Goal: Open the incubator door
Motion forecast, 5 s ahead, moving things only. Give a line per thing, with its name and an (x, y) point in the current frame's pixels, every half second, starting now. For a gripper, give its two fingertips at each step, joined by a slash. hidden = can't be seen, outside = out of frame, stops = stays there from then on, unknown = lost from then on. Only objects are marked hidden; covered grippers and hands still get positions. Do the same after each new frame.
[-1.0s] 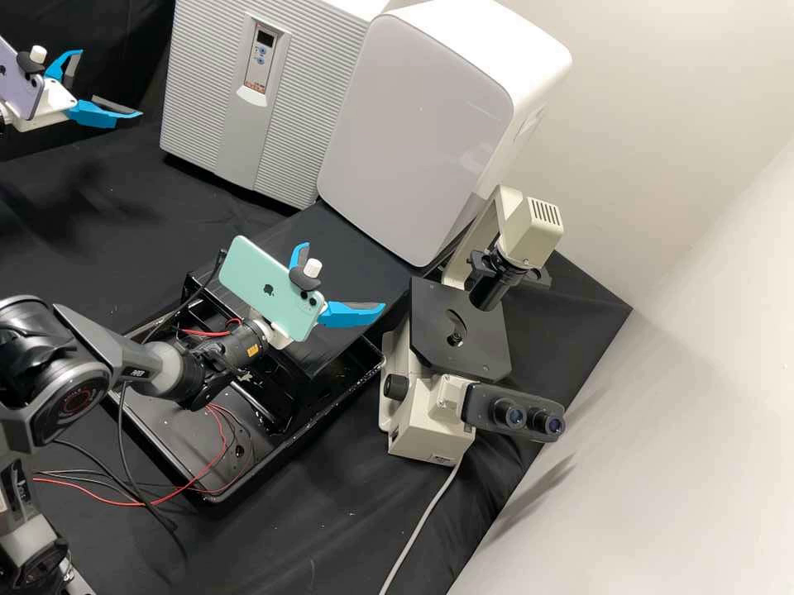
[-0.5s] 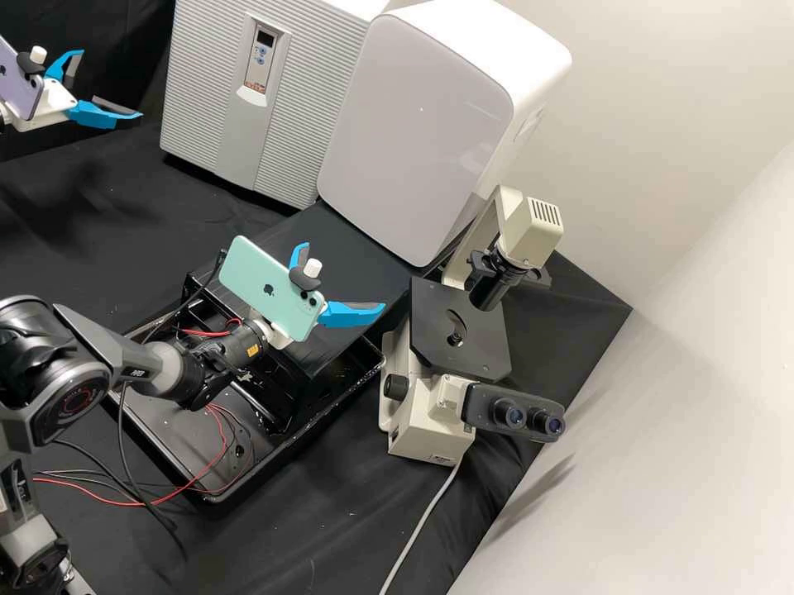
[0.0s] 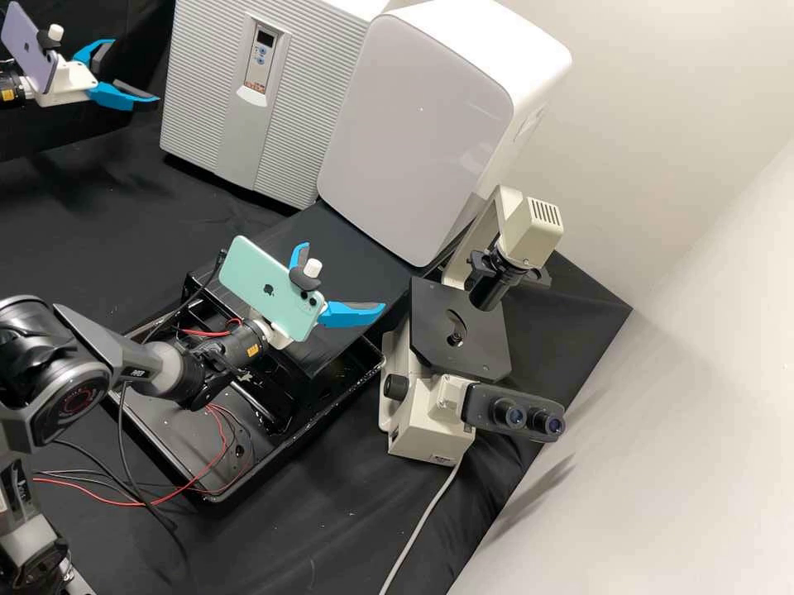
left gripper: (115, 41)/(160, 99) (148, 4)/(181, 71) (171, 22)/(203, 87) (181, 30)/(213, 91) (181, 34)/(213, 90) (178, 40)/(208, 95) (176, 41)/(205, 97) (176, 41)/(203, 95) (177, 41)/(202, 85) (175, 44)/(196, 79) (172, 49)/(186, 76)

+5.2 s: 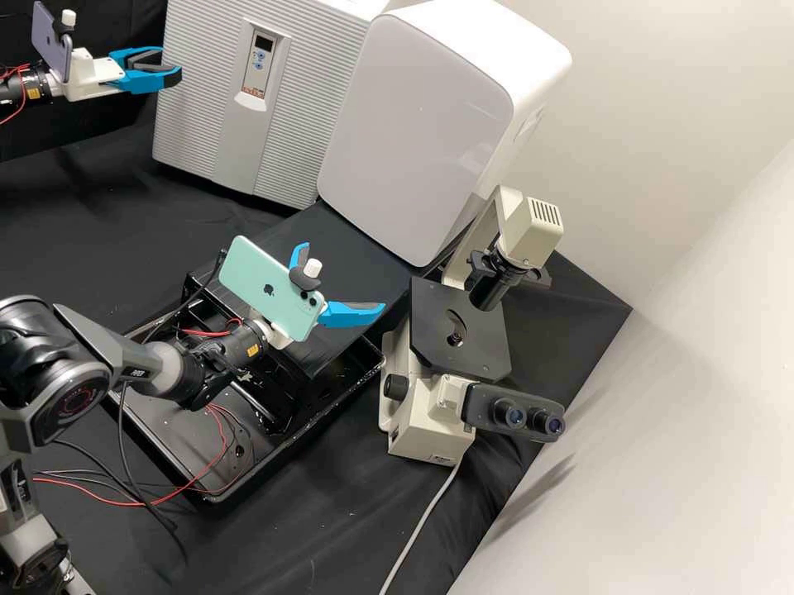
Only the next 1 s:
ribbed white incubator door: (252, 95) (249, 108) (266, 125)
left gripper: (170, 51)/(182, 74) (158, 83)/(163, 102) (145, 86)/(146, 102)

